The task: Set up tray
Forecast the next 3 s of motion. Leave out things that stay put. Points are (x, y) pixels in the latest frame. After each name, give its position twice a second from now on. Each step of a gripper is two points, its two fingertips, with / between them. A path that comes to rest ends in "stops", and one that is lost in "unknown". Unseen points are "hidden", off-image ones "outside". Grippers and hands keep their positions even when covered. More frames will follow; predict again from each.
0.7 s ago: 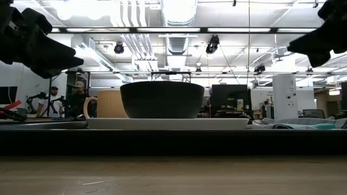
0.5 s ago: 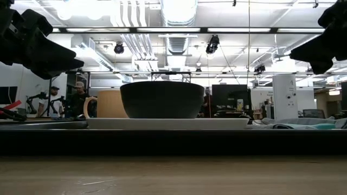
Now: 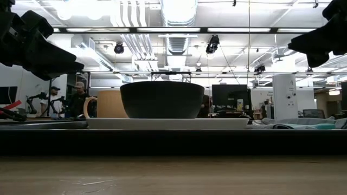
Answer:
robot's right gripper: (291, 43)/(288, 46) (290, 30)/(287, 33) (288, 33)/(285, 36) stops

